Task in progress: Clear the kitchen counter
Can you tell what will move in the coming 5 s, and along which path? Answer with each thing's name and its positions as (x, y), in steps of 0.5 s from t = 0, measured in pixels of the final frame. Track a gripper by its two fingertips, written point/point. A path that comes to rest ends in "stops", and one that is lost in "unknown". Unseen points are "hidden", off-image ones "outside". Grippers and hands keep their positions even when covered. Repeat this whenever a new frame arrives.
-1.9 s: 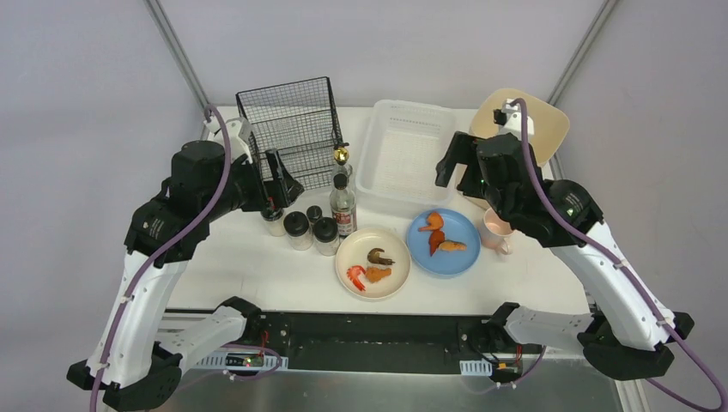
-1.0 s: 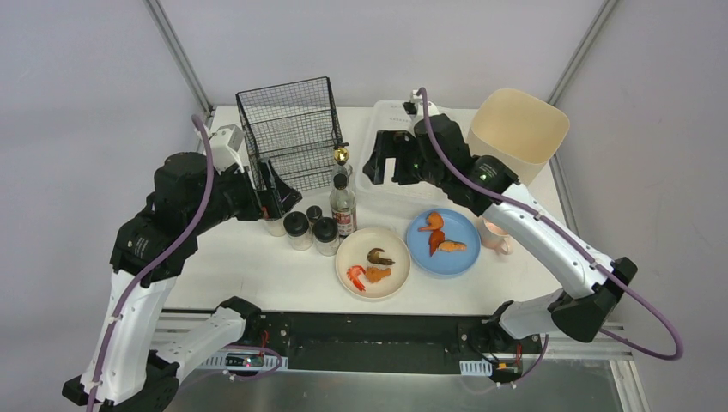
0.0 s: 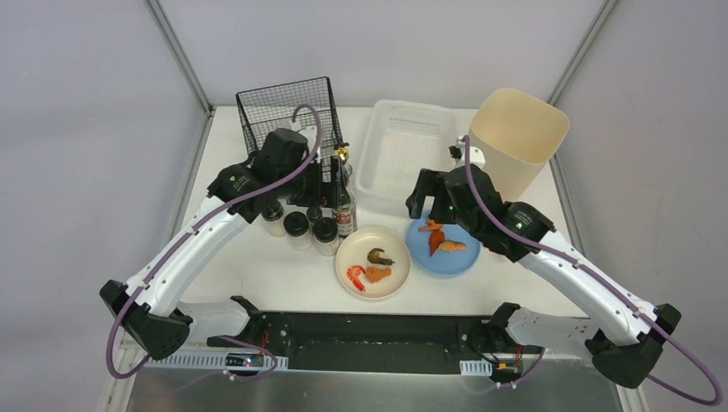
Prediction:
red-labelled sauce bottle: (342, 208) (342, 208) (342, 208) (342, 208) (342, 208) (342, 208) (340, 207) (346, 203) (364, 190) (379, 163) (373, 124)
robot's left gripper: (321, 197)/(350, 199) (331, 184)/(358, 189) (328, 177)/(352, 181) (333, 180)/(354, 183) (336, 181)/(352, 183) (339, 181)/(350, 183) (335, 181)/(346, 183) (341, 176)/(353, 179) (355, 156)/(367, 160) (377, 126)/(389, 130) (364, 80)/(376, 82)
robot's right gripper: (409, 200)/(442, 203) (414, 214)/(447, 219) (413, 216)/(444, 221) (412, 219)/(443, 224) (412, 221)/(443, 227) stops

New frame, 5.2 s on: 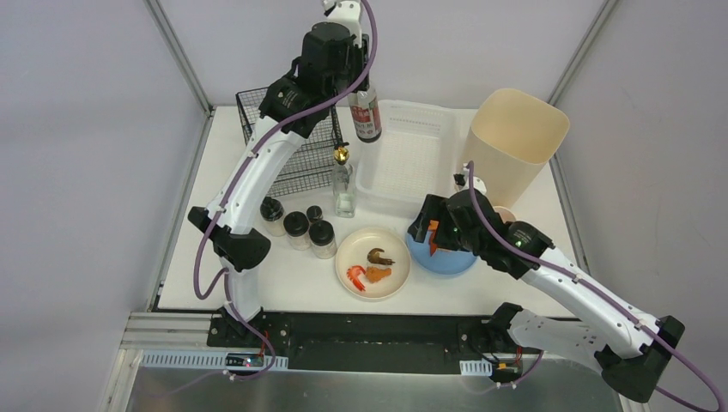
red-labelled sauce bottle: (363, 106) (336, 83) (317, 74) (315, 78) (314, 92) (316, 102) (318, 108) stops
robot's left gripper: (355, 64)/(367, 66) (319, 32)/(332, 31) (291, 23)/(303, 21) (297, 30)/(308, 29) (301, 48)/(312, 47) (304, 66)/(314, 65) (308, 73)/(318, 73) (313, 78)/(323, 78) (312, 85)/(332, 85) (301, 70)/(328, 70) (286, 87)/(321, 87)
robot's right gripper: (410, 229)/(441, 235) (406, 231)/(436, 236) (405, 232)/(434, 237) (407, 233)/(436, 239) (405, 234)/(434, 240) (405, 238)/(433, 244) (403, 239)/(431, 245) (403, 240)/(432, 246) (403, 240)/(432, 246) (404, 240)/(433, 247) (410, 239)/(439, 245)

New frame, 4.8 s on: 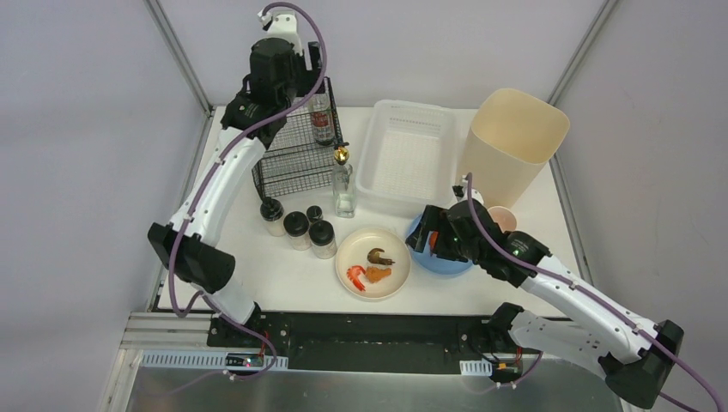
clear glass bottle with gold spout: (344, 184) (344, 184) (344, 184) (344, 184) (344, 184) (344, 184) (340, 184) (338, 167) (331, 137) (312, 116) (292, 100)
robot's left gripper: (286, 70)/(319, 70) (304, 124)/(337, 126) (332, 150)/(364, 158) (333, 158)/(364, 166) (335, 159)/(360, 165) (339, 160)/(353, 164) (336, 160)/(347, 163) (334, 144)/(346, 147) (324, 106)/(338, 109) (296, 79)/(310, 81) (282, 57)/(296, 59)

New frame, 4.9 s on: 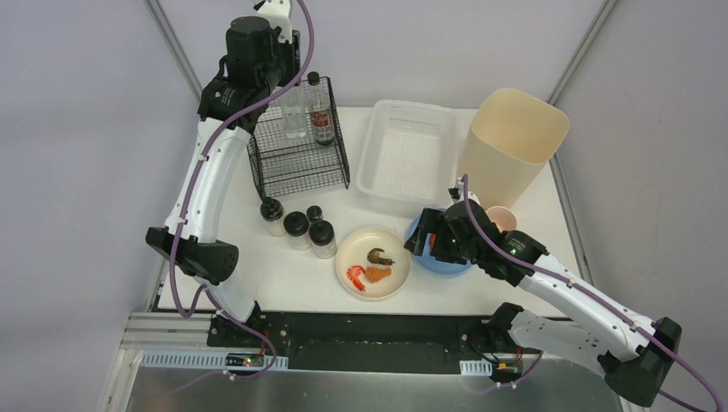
clear glass bottle with gold spout: (292, 102) (288, 84) (283, 77) (281, 75) (288, 92) (293, 105) (296, 110) stops
robot's left gripper: (282, 58)/(296, 60) (281, 39)/(294, 41) (275, 26)/(288, 27) (271, 27)/(284, 28) (283, 63)/(294, 63) (283, 77)/(294, 77) (285, 87)/(296, 87) (278, 87)/(301, 85) (271, 84)/(299, 82) (258, 103)/(291, 99) (262, 171)/(296, 167)
robot's right gripper: (406, 245)/(436, 250) (408, 247)/(436, 252) (407, 251)/(435, 257) (406, 250)/(434, 257) (405, 250)/(433, 257) (405, 251)/(433, 258) (404, 252)/(431, 259) (404, 252)/(433, 260) (404, 243)/(434, 249) (395, 238)/(426, 240) (379, 249)/(409, 248)

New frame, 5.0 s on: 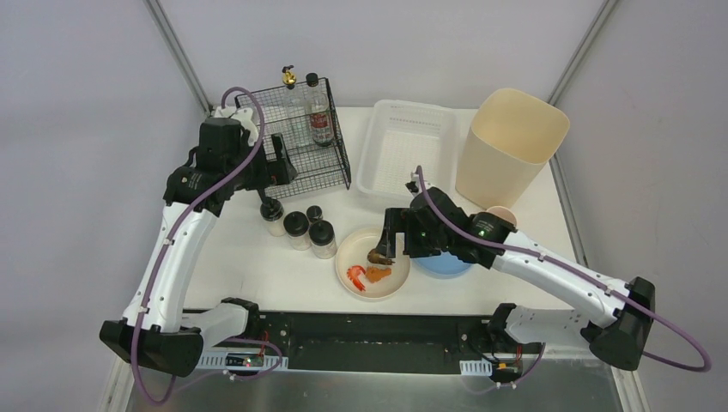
black-lidded shaker jar of pale powder: (273, 217) (273, 217) (273, 217) (273, 217) (273, 217) (268, 200) (265, 162) (274, 134) (282, 131) (293, 135) (313, 135)
robot's left gripper: (262, 176)/(296, 171) (253, 205)/(287, 196) (256, 213)/(288, 203) (260, 215)/(287, 207) (263, 214)/(282, 209) (252, 197)/(273, 191) (248, 160)/(270, 154) (259, 125)/(280, 121) (269, 125)/(289, 121) (281, 128)/(299, 124) (304, 125)/(323, 122)
robot's right gripper: (377, 250)/(408, 248) (367, 252)/(397, 249) (371, 259)/(400, 257) (369, 259)/(399, 257) (370, 260)/(399, 259) (370, 261)/(399, 259) (369, 262)/(399, 260) (374, 259)/(403, 258) (377, 261)/(406, 260) (380, 262)/(409, 261) (382, 265)/(411, 264)

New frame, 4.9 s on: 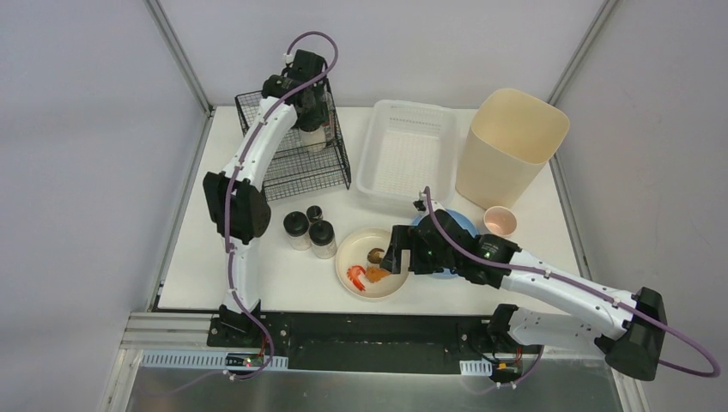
clear glass bottle with gold spout: hidden (284, 109) (273, 118) (267, 123) stops
black-lidded shaker jar of pale powder: (312, 134) (322, 143) stops
robot's left gripper: (301, 125)/(320, 122) (311, 127)/(329, 124) (314, 139)/(332, 136) (316, 139)/(333, 136) (312, 138)/(336, 136) (304, 124)/(334, 121) (252, 111)/(284, 101) (211, 119)/(238, 100) (214, 127)/(238, 109) (223, 131)/(243, 112) (227, 134)/(243, 115)

